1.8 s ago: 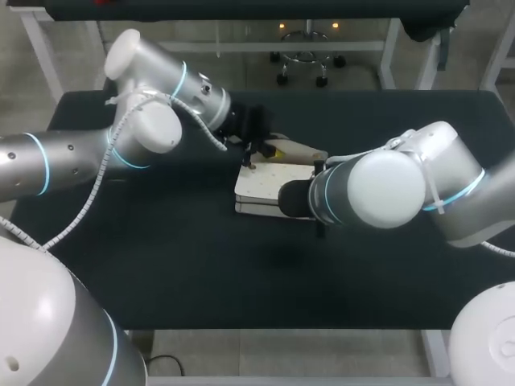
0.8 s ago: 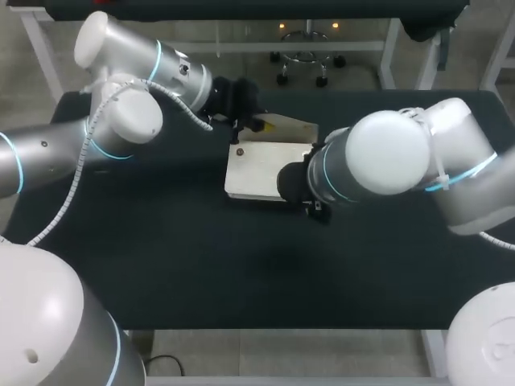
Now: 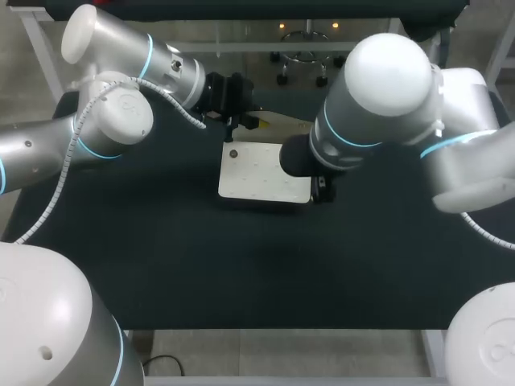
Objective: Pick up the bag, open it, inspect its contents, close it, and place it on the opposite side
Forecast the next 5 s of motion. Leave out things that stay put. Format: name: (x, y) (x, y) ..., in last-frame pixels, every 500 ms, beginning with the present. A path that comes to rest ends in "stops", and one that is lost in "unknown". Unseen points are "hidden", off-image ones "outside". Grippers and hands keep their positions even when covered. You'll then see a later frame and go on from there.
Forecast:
robot's right gripper: (315, 172) (308, 153) (308, 144) (298, 140) (294, 137) (294, 140) (293, 143) (292, 142) (291, 150) (287, 152) (289, 154)

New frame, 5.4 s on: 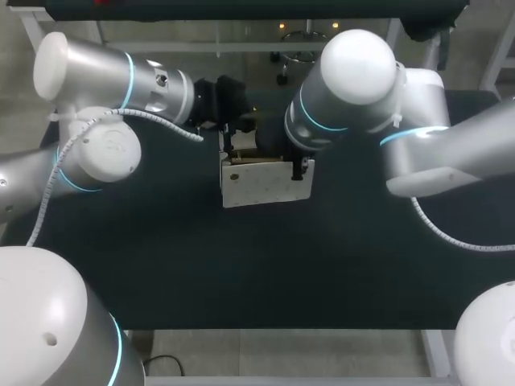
robot's right gripper: (287, 152) (286, 147) (286, 154) (286, 158) stops

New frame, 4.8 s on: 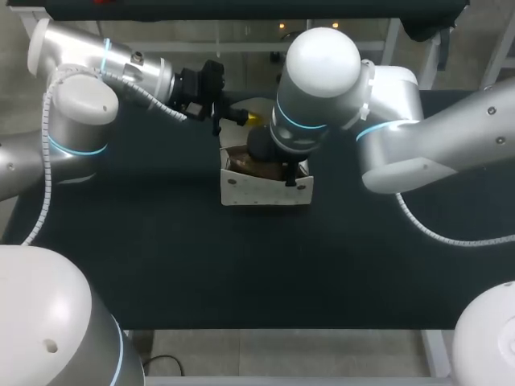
white flap handbag: (265, 156) (264, 156) (265, 155) (266, 156) (258, 158) (257, 161) (251, 166) (239, 170) (239, 174) (241, 177) (242, 178)
robot's left gripper: (255, 115) (255, 115) (256, 114) (256, 115) (249, 122) (251, 127) (246, 131) (234, 136) (236, 143) stops
robot's right gripper: (284, 162) (281, 155) (284, 140) (291, 140) (300, 157) (292, 167) (288, 180) (261, 198) (257, 209) (270, 203) (270, 201)

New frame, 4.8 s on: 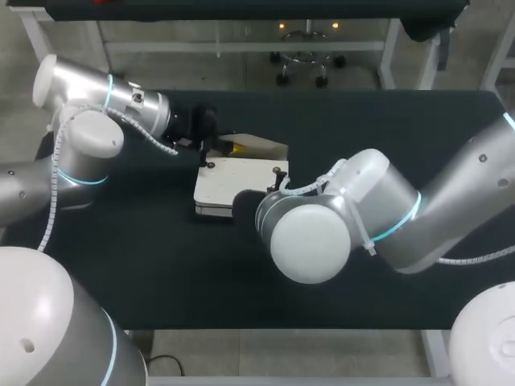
white flap handbag: (241, 178) (242, 178) (242, 178) (242, 179) (242, 184) (242, 189) (242, 184) (242, 184) (242, 186) stops
robot's left gripper: (240, 145) (240, 145) (241, 146) (243, 147) (242, 154) (238, 161) (233, 153) (232, 151) (231, 149) (230, 164) (231, 176)

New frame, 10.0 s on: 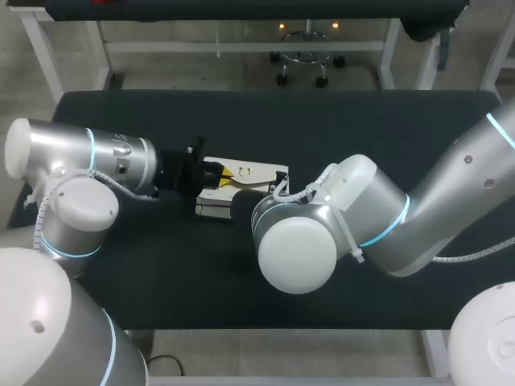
robot's left gripper: (227, 176) (229, 174) (232, 170) (233, 162) (227, 152) (222, 149) (215, 145) (218, 134) (215, 126) (213, 137) (199, 140)
robot's right gripper: (271, 199) (272, 199) (272, 200) (272, 197) (273, 195) (279, 188) (293, 179) (292, 172) (319, 156) (324, 157) (326, 161)

